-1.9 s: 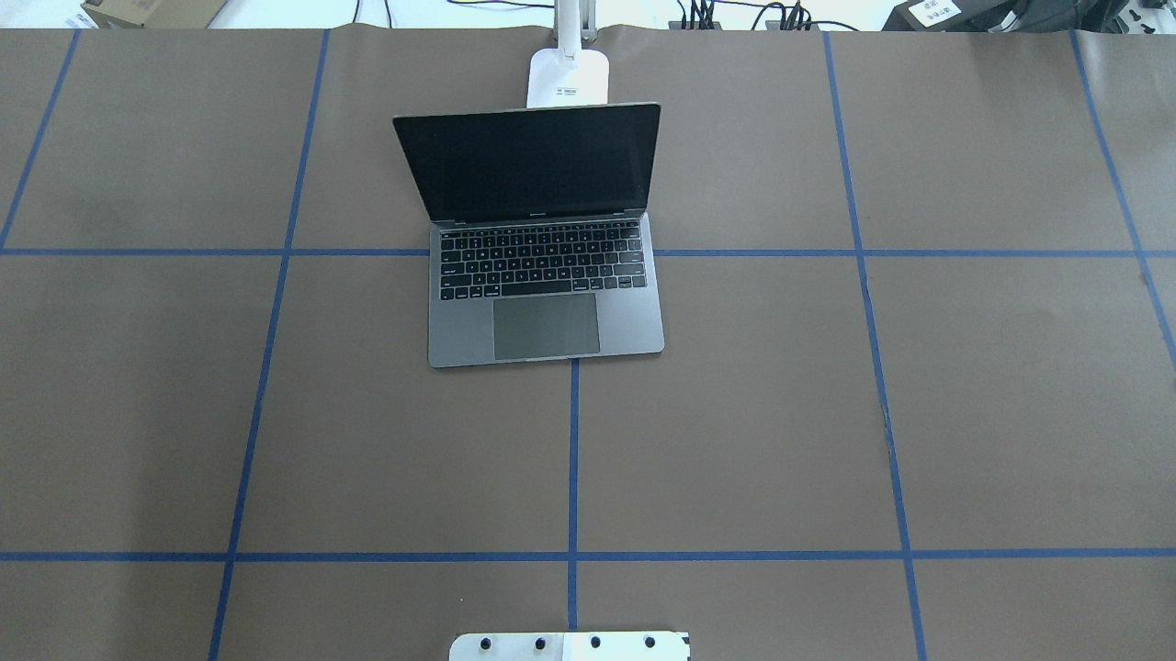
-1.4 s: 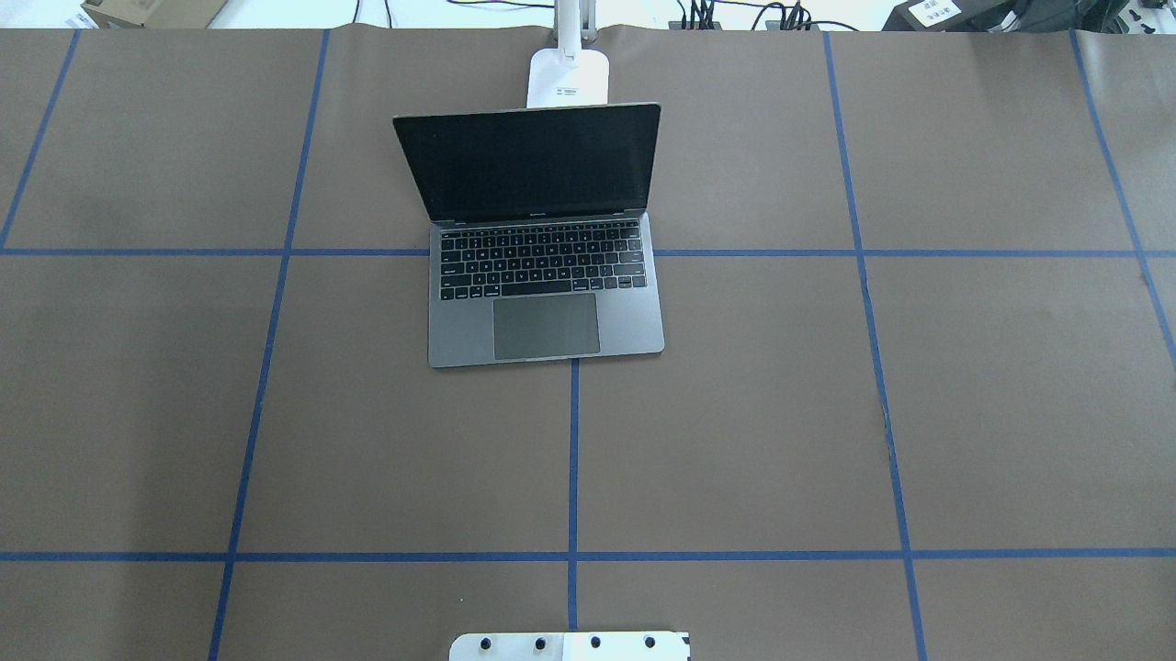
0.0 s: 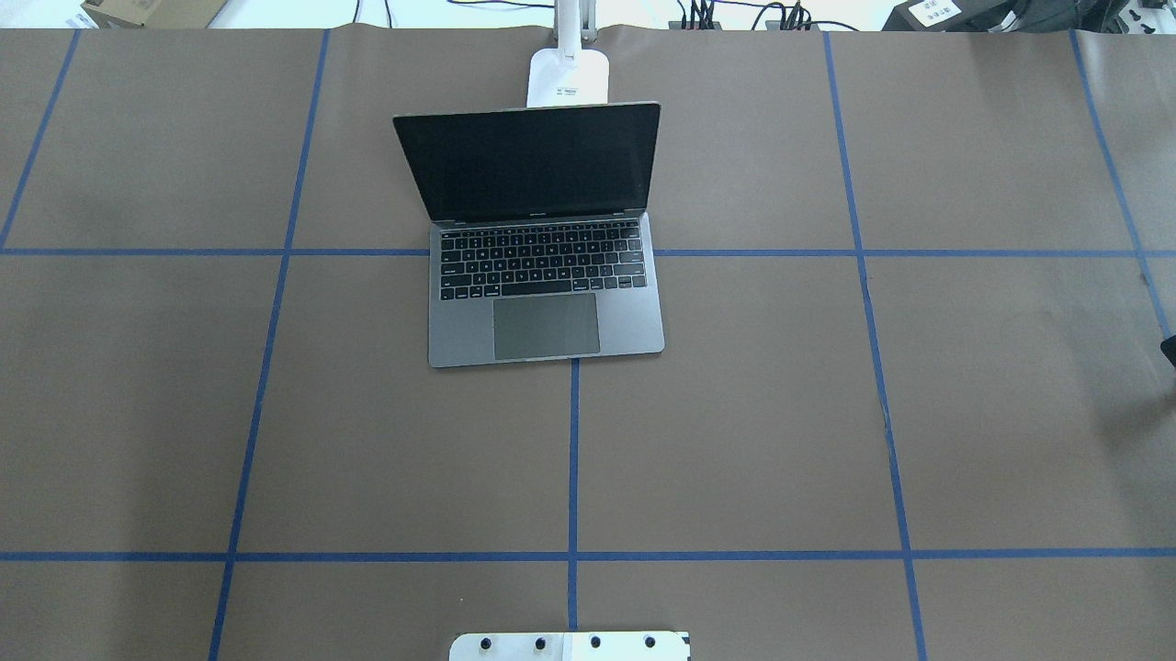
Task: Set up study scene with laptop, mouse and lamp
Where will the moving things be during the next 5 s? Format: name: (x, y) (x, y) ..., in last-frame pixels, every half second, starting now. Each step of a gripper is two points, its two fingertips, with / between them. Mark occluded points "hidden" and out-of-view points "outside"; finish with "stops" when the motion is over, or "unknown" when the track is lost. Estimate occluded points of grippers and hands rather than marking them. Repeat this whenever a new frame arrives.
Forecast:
black mouse pad: (1174, 349) (1099, 291) (1021, 241) (928, 261) (834, 282) (791, 288) (774, 288) (756, 288) (756, 294) (756, 299) (757, 305)
robot's right gripper: outside outside (1080, 216)/(1080, 216) (915, 220)/(915, 220) (852, 253)/(852, 253) (822, 284)/(822, 284) (808, 260)/(808, 261) (783, 231)/(783, 231) (752, 231)/(752, 232) (755, 239)/(755, 240) (760, 234)/(765, 253)

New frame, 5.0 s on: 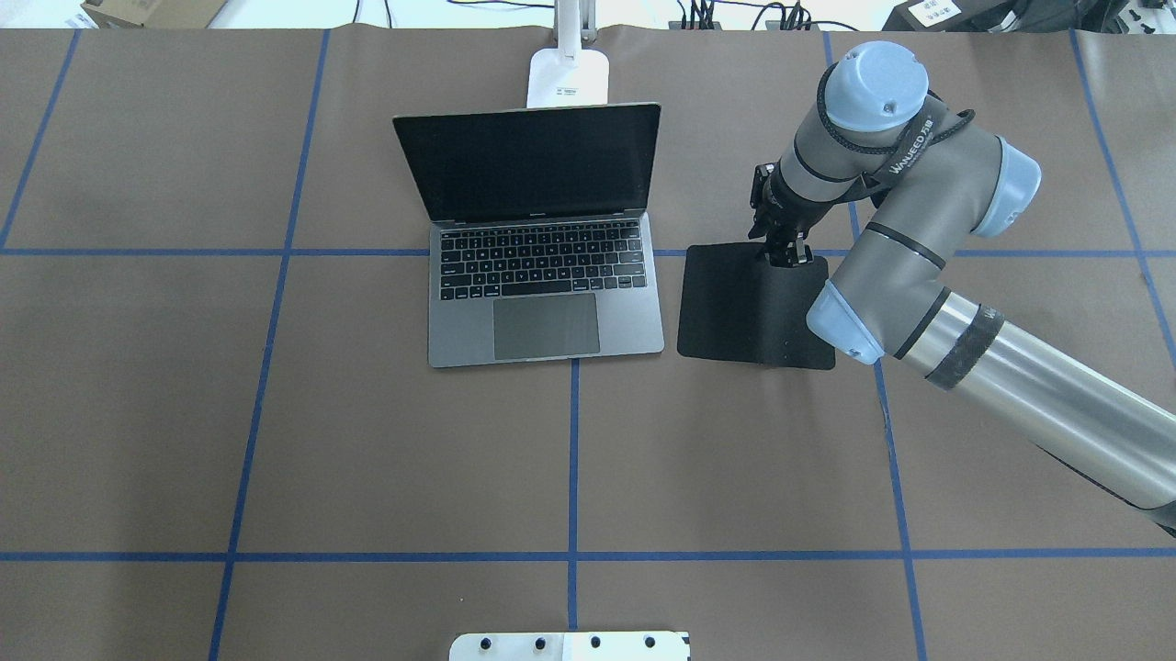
robot's right gripper: (759, 234)/(766, 253) (750, 216)/(772, 268) (736, 210)/(771, 263) (750, 175)/(809, 205) (863, 153)/(928, 155) (987, 141)/(1058, 133) (1025, 137)/(1100, 133) (1017, 120)/(1093, 127) (1002, 106)/(1074, 112) (1012, 144)/(1077, 135) (1028, 169)/(1092, 157)

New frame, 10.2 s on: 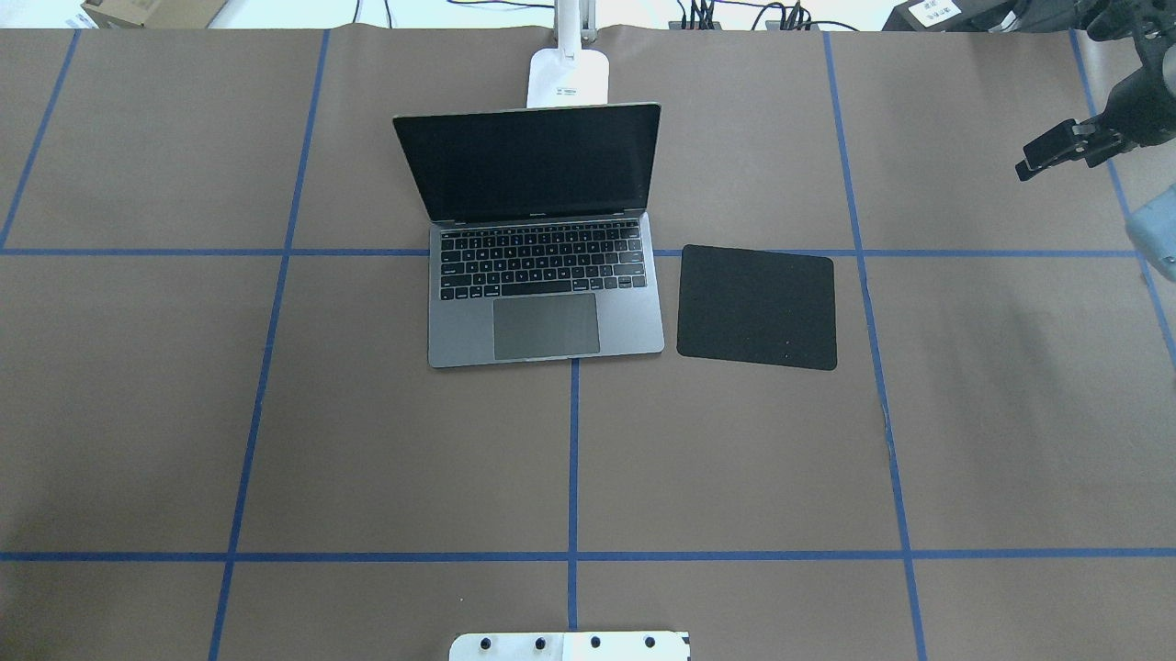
white computer mouse: hidden hidden hidden hidden hidden hidden hidden hidden (28, 656) (82, 616) (149, 565)
robot's left gripper: outside outside outside outside outside outside outside outside outside (63, 645)/(104, 643) (138, 585)/(179, 580)

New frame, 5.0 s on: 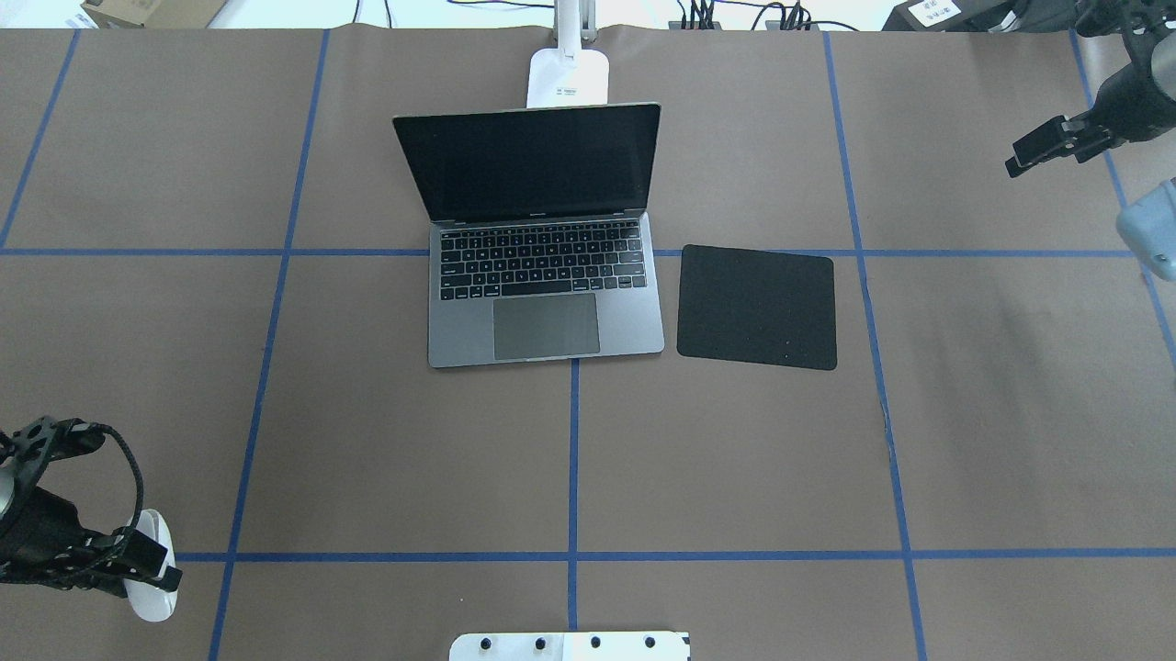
white computer mouse: (151, 564) (248, 481) (349, 416) (461, 373) (578, 343) (674, 322) (721, 313) (733, 302) (734, 307) (735, 317) (735, 321)
robot's left gripper: (140, 584)/(181, 579) (234, 501)/(275, 493) (338, 435)/(384, 425) (443, 398)/(495, 387) (558, 355)/(610, 343) (662, 340)/(711, 329) (700, 324)/(748, 314) (714, 310)/(761, 301) (707, 315)/(752, 308) (713, 323)/(757, 317) (714, 324)/(759, 318)
robot's right gripper: (1012, 170)/(1075, 156) (1012, 170)/(1075, 157) (1013, 171)/(1075, 158) (1014, 172)/(1076, 159) (1013, 173)/(1076, 161) (1013, 177)/(1075, 164) (1011, 178)/(1074, 166) (1004, 184)/(1066, 171) (1000, 192)/(1061, 179) stops

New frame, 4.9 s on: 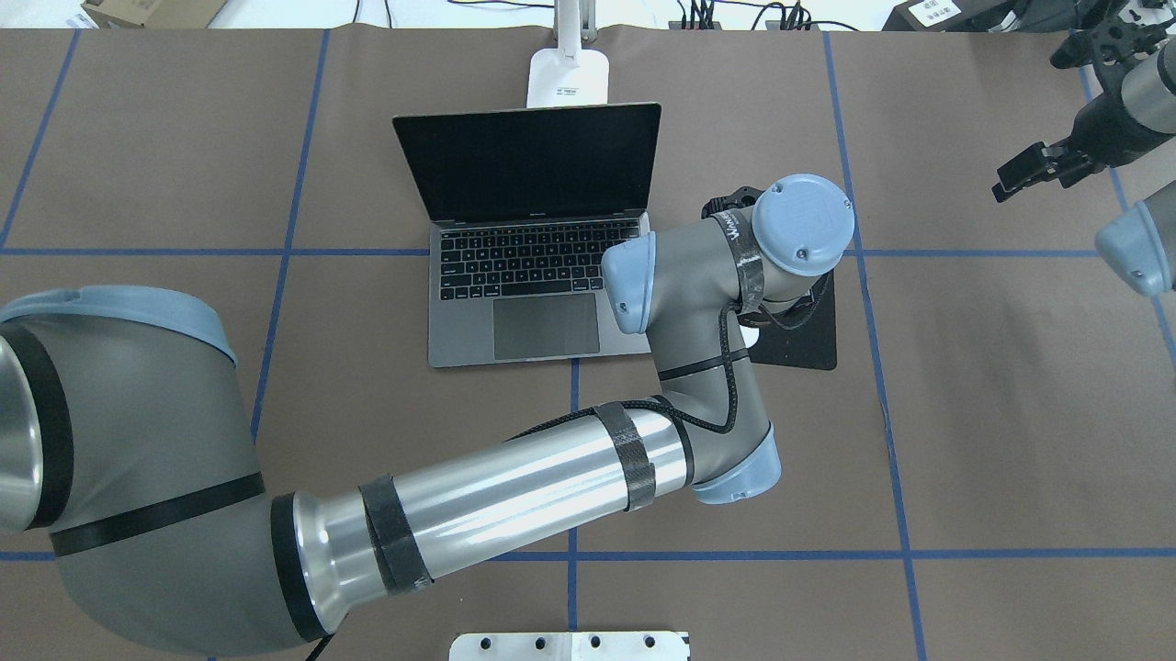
robot's left gripper: (713, 325)/(758, 319) (713, 322)/(758, 316) (712, 321)/(759, 315) (713, 321)/(761, 314) (717, 319)/(765, 313) (729, 312)/(796, 304) (670, 328)/(751, 323) (388, 295)/(471, 308) (85, 206)/(158, 238) outside outside
robot's right gripper: (999, 194)/(1060, 181) (1000, 196)/(1061, 183) (1000, 196)/(1061, 183) (1001, 197)/(1062, 184) (1001, 196)/(1062, 183) (1000, 196)/(1061, 183) (1001, 196)/(1061, 183) (1011, 199)/(1072, 185) (1088, 201)/(1148, 181) outside outside

